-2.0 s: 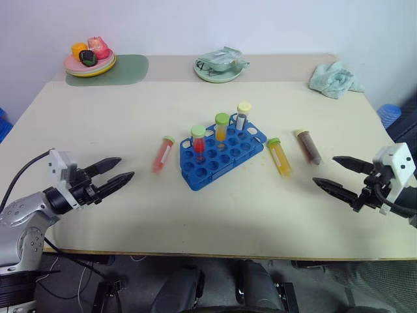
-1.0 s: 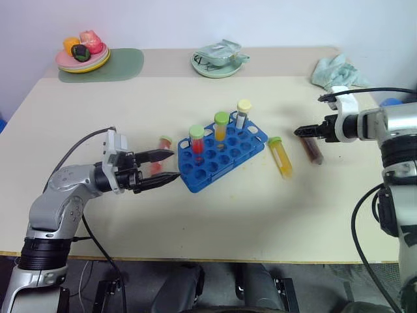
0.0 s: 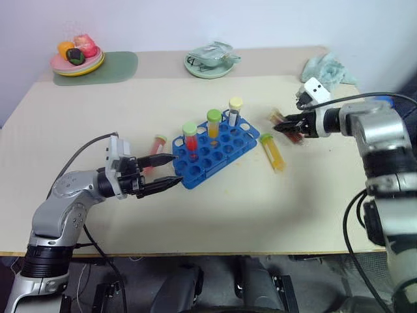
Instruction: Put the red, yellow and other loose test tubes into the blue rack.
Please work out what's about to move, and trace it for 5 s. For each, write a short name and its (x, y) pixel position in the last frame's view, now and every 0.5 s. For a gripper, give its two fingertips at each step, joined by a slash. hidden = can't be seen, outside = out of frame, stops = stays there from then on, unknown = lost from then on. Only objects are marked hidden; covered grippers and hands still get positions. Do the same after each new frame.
brown test tube with cream cap: (287, 127) (240, 105) (240, 112) (239, 115) (236, 122) (237, 127) (238, 127) (238, 127) (238, 127) hidden hidden
yellow test tube with green cap: (272, 153) (270, 152) hidden hidden hidden (262, 150) (262, 150) (262, 149) (259, 141) (239, 127) (223, 123)
red test tube with light green cap: (155, 154) (154, 154) (148, 155) stops
left gripper: (177, 156)/(183, 177) (173, 154)/(180, 173) (172, 153)/(180, 173) (172, 154)/(181, 173) (173, 154)/(182, 173) (180, 155)/(188, 175) (187, 157)/(194, 178) (187, 161)/(195, 182) (186, 164)/(195, 184) (182, 164)/(191, 184) (176, 164)/(184, 184)
right gripper: (273, 128)/(281, 120) (230, 98)/(246, 92) (232, 103)/(247, 101) (232, 106)/(246, 105) (226, 108)/(248, 101) (241, 117)/(267, 104) (252, 135)/(275, 125) (250, 144)/(266, 137) (245, 135)/(254, 129) (224, 116)/(241, 109) (211, 108)/(229, 104)

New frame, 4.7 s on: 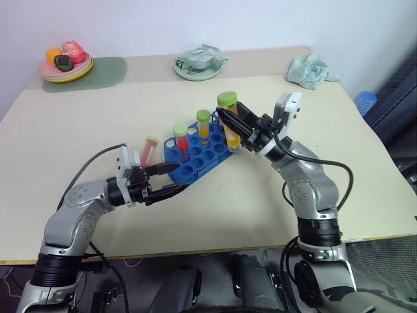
yellow test tube with green cap: (231, 122) (218, 124) (215, 125) (217, 126) (215, 128) (216, 131) (216, 138) (219, 141) stops
left gripper: (181, 164)/(189, 185) (172, 164)/(181, 183) (168, 163)/(177, 182) (167, 165)/(177, 183) (166, 166)/(176, 185) (164, 165)/(174, 184) (163, 157)/(173, 175) (158, 135)/(160, 147) (157, 117)/(156, 124) (155, 124)/(156, 130) (154, 132)/(157, 135)
right gripper: (216, 108)/(235, 101) (208, 108)/(225, 106) (205, 110)/(223, 108) (208, 111)/(225, 110) (206, 113)/(223, 113) (207, 117)/(224, 116) (209, 128)/(227, 118) (232, 142)/(246, 118) (250, 147)/(261, 110) (249, 150)/(257, 114) (248, 154)/(254, 118)

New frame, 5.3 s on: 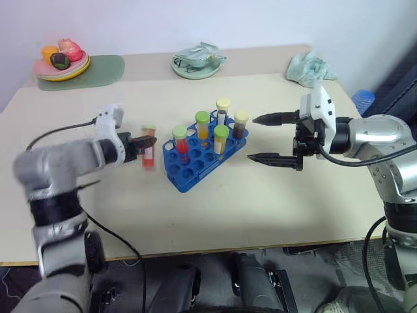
brown test tube with cream cap: (239, 127) (250, 130) stops
yellow test tube with green cap: (220, 142) (231, 143) stops
red test tube with light green cap: (149, 147) (155, 169) (189, 156) (203, 149) (215, 147) (215, 147) (212, 147) (210, 145) (211, 147) (216, 148) (216, 149)
left gripper: (152, 136)/(157, 139) (157, 156)/(165, 166) (189, 143)/(199, 153) (203, 138)/(213, 146) (215, 135)/(224, 144) (215, 135)/(225, 144) (212, 136)/(222, 145) (209, 133)/(219, 142) (211, 135)/(221, 144) (216, 136)/(226, 146) (215, 138)/(225, 147)
right gripper: (247, 156)/(252, 121) (250, 171)/(259, 139) (252, 168)/(265, 137) (251, 168)/(267, 137) (252, 170)/(269, 140) (252, 169)/(270, 139) (252, 169)/(270, 140) (253, 170)/(271, 141) (254, 170)/(274, 141) (256, 171)/(277, 142) (267, 185)/(286, 156)

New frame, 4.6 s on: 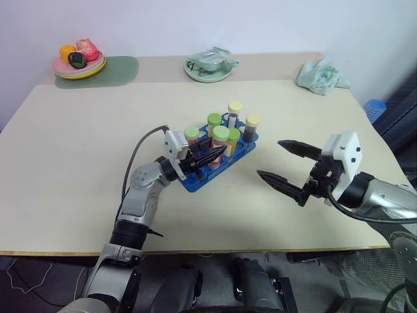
left gripper: (218, 136)/(227, 146) (214, 137)/(224, 146) (210, 136)/(220, 145) (210, 136)/(220, 146) (211, 138)/(222, 147) (212, 138)/(222, 148) (212, 140)/(222, 150) (213, 140)/(223, 149) (211, 138)/(221, 147) stops
right gripper: (257, 171)/(278, 142) (267, 186)/(287, 157) (269, 190)/(289, 161) (269, 189)/(289, 160) (269, 187)/(289, 158) (269, 186)/(289, 157) (269, 186)/(289, 157) (268, 185)/(289, 157) (267, 186)/(287, 158) (264, 185)/(285, 156) (261, 182)/(282, 152)

